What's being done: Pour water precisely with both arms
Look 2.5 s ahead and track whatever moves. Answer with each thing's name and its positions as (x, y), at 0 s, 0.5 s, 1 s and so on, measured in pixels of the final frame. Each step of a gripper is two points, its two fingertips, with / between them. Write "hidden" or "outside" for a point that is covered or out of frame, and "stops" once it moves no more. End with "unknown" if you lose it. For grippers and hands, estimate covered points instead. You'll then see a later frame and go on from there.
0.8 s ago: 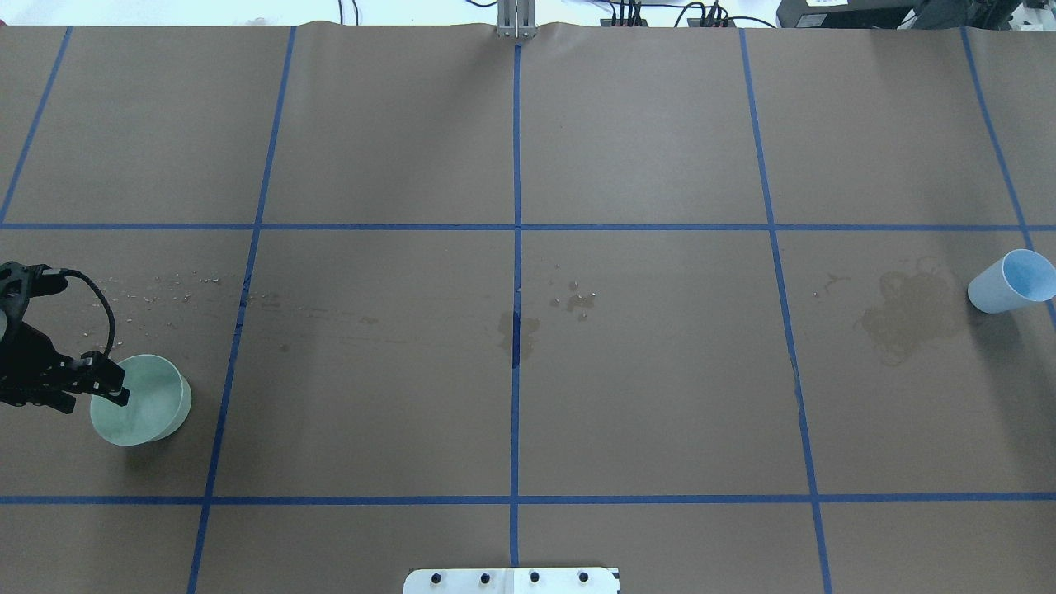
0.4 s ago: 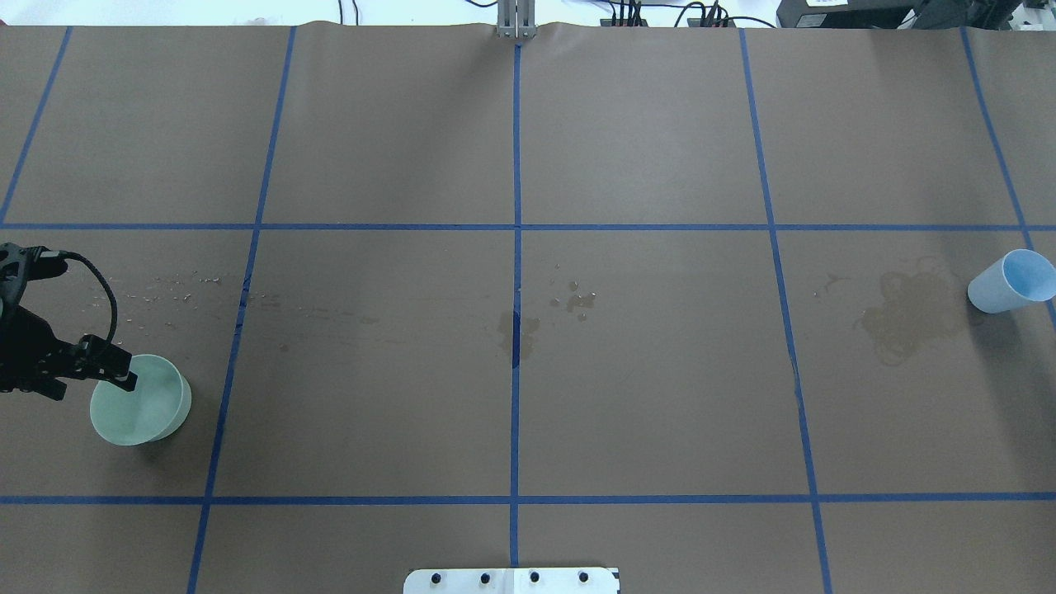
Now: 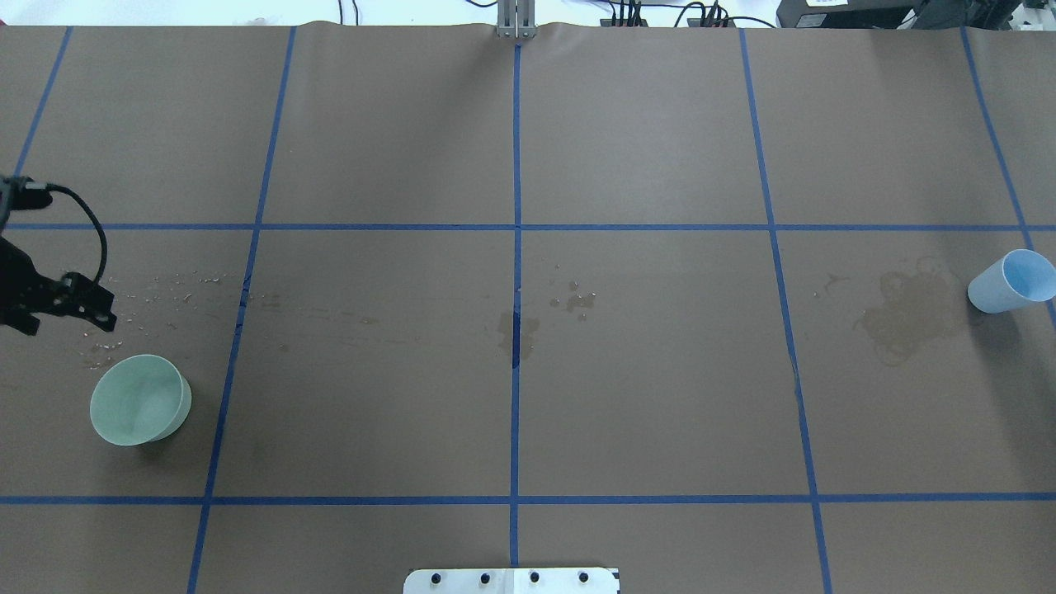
robot's left gripper: (12, 294)/(86, 294) outside outside outside stops

